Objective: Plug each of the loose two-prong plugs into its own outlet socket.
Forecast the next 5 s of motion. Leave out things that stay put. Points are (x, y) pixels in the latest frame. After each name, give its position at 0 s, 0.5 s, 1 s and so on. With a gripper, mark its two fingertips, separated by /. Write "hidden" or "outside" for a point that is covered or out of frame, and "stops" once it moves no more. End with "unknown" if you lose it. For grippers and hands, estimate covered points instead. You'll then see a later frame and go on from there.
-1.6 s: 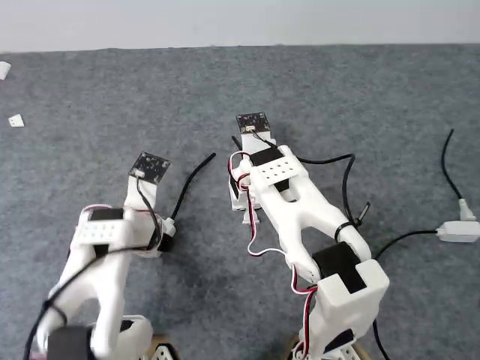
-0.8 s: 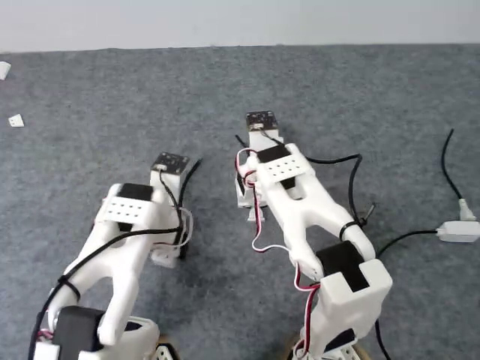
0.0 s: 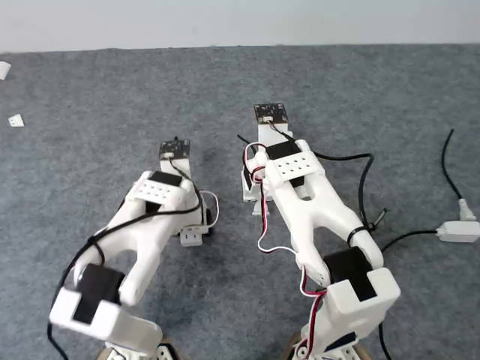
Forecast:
white two-prong plug with black cord: (258, 191) (239, 197) (225, 201) (229, 198) (220, 205) (219, 207) (221, 207) (226, 211) (222, 208) (212, 199) (201, 190)
left gripper: (179, 227)/(209, 229) (163, 221)/(184, 222) (150, 216)/(164, 217) (157, 221)/(170, 223) (174, 232)/(187, 237) (172, 231)/(185, 235) (189, 228)/(201, 235) (208, 228)/(218, 237) (187, 225)/(198, 232) (144, 219)/(159, 222) (101, 212)/(120, 211)
right gripper: (253, 202)/(265, 200) (237, 213)/(249, 208) (225, 221)/(237, 214) (228, 219)/(240, 213) (219, 225)/(230, 219) (218, 227)/(229, 220) (217, 228)/(229, 221) (217, 228)/(230, 221) (212, 224)/(225, 217) (203, 217)/(215, 210) (193, 210)/(205, 202)

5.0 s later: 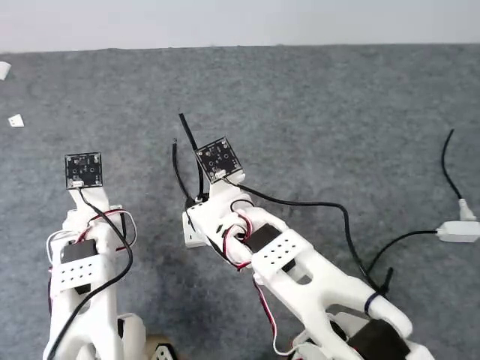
white outlet socket with black cord: (191, 214) (191, 214) (191, 214) (191, 214) (191, 214) (191, 215) (192, 216) (193, 217) (201, 227) (199, 229) (281, 208)
white two-prong plug with black cord: (201, 190) (200, 190) (198, 191) (197, 191) (197, 197) (197, 202) (197, 206) (191, 205) (193, 209) (197, 210) (289, 184)
left gripper: (101, 212)/(120, 211) (101, 212)/(120, 211) (101, 212)/(120, 211) (101, 212)/(120, 211) (101, 212)/(120, 211) (101, 212)/(120, 211) (101, 212)/(120, 211) (101, 212)/(120, 211) (101, 212)/(120, 211) (101, 212)/(120, 211) (102, 203)/(119, 202)
right gripper: (193, 210)/(205, 202) (192, 210)/(204, 203) (190, 211)/(203, 204) (189, 211)/(201, 204) (190, 216)/(202, 209) (191, 220)/(203, 213) (192, 224)/(204, 216) (189, 227)/(200, 219) (192, 231)/(203, 223) (194, 234)/(205, 227) (281, 205)/(294, 202)

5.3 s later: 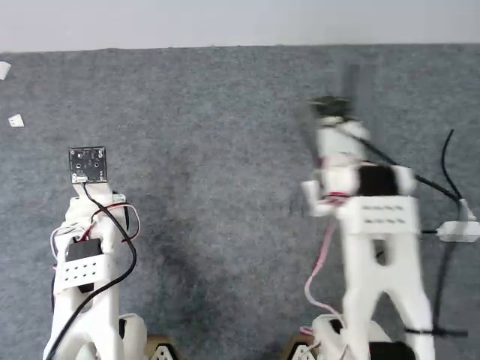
white outlet socket with black cord: (330, 195) (367, 218) (404, 241) (433, 259) (431, 259) (429, 259) (423, 262) (417, 264) (413, 266) stops
white two-prong plug with black cord: (345, 169) (381, 200) (417, 231) (445, 256) (443, 257) (442, 260) (438, 264) (434, 269) (431, 272) stops
left gripper: (102, 197)/(118, 196) (102, 203)/(117, 202) (102, 209)/(116, 208) (103, 218)/(116, 216) (105, 232)/(119, 231) stops
right gripper: (334, 187)/(347, 187) (368, 215)/(381, 217) (403, 243)/(414, 248) (430, 265)/(441, 272) (427, 265)/(439, 272) (427, 264)/(439, 272) (422, 266)/(436, 274) (418, 267)/(433, 275) stops

